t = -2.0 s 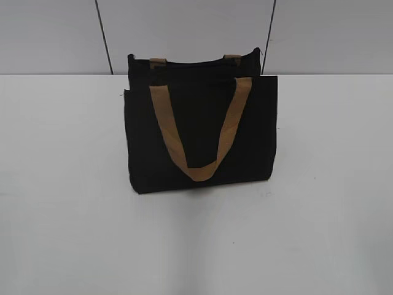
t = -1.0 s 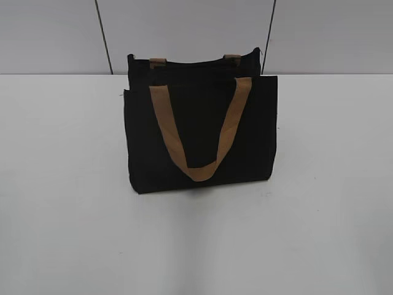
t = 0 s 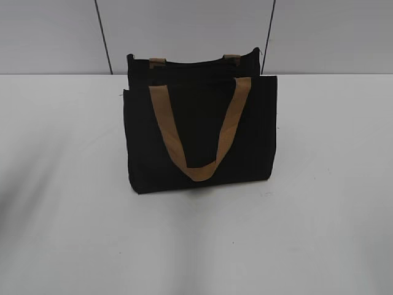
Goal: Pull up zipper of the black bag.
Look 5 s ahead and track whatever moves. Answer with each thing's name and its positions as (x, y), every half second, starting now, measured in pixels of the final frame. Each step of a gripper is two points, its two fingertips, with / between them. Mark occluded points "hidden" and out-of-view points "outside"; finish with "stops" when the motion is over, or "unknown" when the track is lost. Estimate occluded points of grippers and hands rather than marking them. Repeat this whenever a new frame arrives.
metal zipper pull with ring: hidden hidden hidden hidden hidden hidden (103, 58) (108, 55) (124, 75) (124, 73) (124, 71)
robot's left gripper: outside (41, 112)/(73, 126) (104, 122)/(123, 139) (130, 120)/(145, 139) (146, 128)/(149, 131) (135, 118)/(135, 119) (101, 76)/(101, 76) (94, 68)/(95, 68) (89, 61)/(89, 62) (87, 56)/(88, 57) (84, 45)/(85, 46)

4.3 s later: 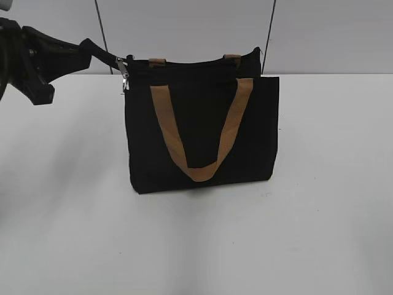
metal zipper pull with ring: (124, 74) (124, 72) (124, 70) (124, 68) (124, 67) (125, 66) (123, 66) (122, 64) (122, 65) (120, 59) (130, 59)
robot's left gripper: (87, 56)/(88, 57) (85, 46)/(86, 47) (84, 44)/(85, 45) stops
robot's right gripper: outside outside outside (356, 116)/(383, 96) (228, 95)/(253, 79) (146, 96)/(173, 81) (123, 87)/(150, 74) (123, 80)/(143, 73) (130, 78)/(137, 75) (129, 69)/(129, 69) (140, 69)/(140, 69)

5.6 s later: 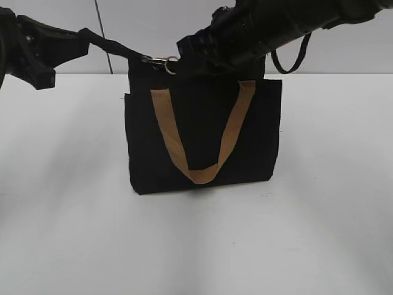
black tote bag with tan handles: (203, 124) (205, 123) (203, 121) (207, 118) (212, 115) (215, 115) (214, 119) (213, 123) stops
metal zipper pull with ring: (161, 63) (181, 63) (188, 57) (209, 52) (231, 47) (245, 47) (250, 56) (252, 64) (254, 68) stops
robot's left gripper: (83, 42)/(84, 43) (77, 28)/(78, 28) (73, 26)/(74, 27) (80, 39)/(81, 40) (80, 39)/(81, 40) (82, 37)/(83, 38) (72, 27)/(73, 28) (70, 34)/(72, 35) (37, 36)/(66, 49) outside/(2, 93) outside/(25, 116)
robot's right gripper: (182, 72)/(182, 72) (203, 72)/(203, 72) (206, 66)/(206, 66) (225, 47)/(225, 47) (248, 47)/(248, 47) (279, 47)/(279, 47) (296, 48)/(296, 48) (278, 46)/(291, 45) (275, 61)/(302, 55) (303, 58)/(332, 47) (363, 87)/outside

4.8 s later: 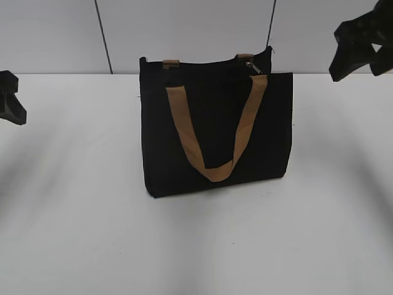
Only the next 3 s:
robot's left gripper: outside/(26, 117) outside/(24, 103) outside outside outside stops
robot's right gripper: (334, 74)/(369, 69) outside outside outside stops

